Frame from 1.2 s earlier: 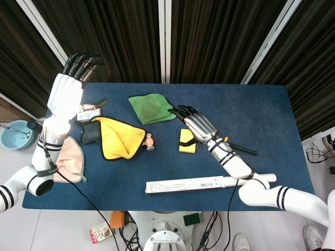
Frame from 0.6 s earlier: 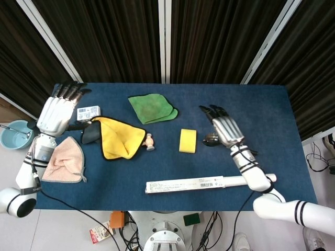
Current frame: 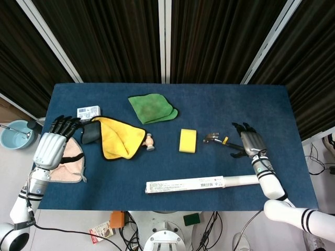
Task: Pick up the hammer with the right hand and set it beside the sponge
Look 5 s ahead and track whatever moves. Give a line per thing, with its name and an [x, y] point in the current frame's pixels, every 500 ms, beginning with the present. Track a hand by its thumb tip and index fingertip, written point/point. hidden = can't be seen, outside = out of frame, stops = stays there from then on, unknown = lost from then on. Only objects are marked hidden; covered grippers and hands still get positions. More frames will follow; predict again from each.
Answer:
claw hammer with black handle: [230, 144] [230, 144] [230, 144] [230, 144] [230, 144] [230, 143] [229, 138] [229, 135] [226, 134] [215, 136] [211, 134]
left robot hand: [83, 154]/[81, 120] [88, 155]/[89, 122] [87, 156]/[88, 123] [85, 156]/[86, 124] [84, 156]/[85, 125] [83, 156]/[83, 125] [82, 157]/[82, 126] [81, 158]/[82, 128] [80, 159]/[81, 130] [79, 159]/[79, 130] [79, 160]/[77, 131]
right robot hand: [231, 155]/[232, 123] [222, 152]/[222, 132] [219, 148]/[219, 136] [219, 146]/[219, 138] [220, 145]/[219, 138] [219, 144]/[218, 138] [217, 142]/[216, 138] [216, 140]/[214, 134] [213, 138]/[210, 132] [202, 140]/[199, 133] [199, 138]/[196, 130]

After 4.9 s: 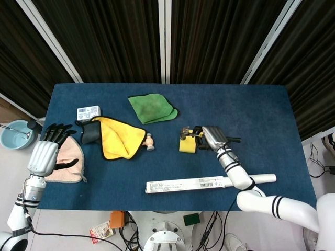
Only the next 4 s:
claw hammer with black handle: [210, 136] [215, 124] [213, 139] [208, 130] [208, 134] [213, 136] [231, 129] [224, 125] [221, 125]
right robot hand: [198, 140]/[194, 133] [205, 129]/[204, 118] [200, 142]/[198, 136] [197, 134]/[194, 124] [197, 138]/[193, 130] [201, 139]/[198, 132] [219, 129]/[218, 122] [211, 129]/[210, 121] [207, 138]/[212, 108]

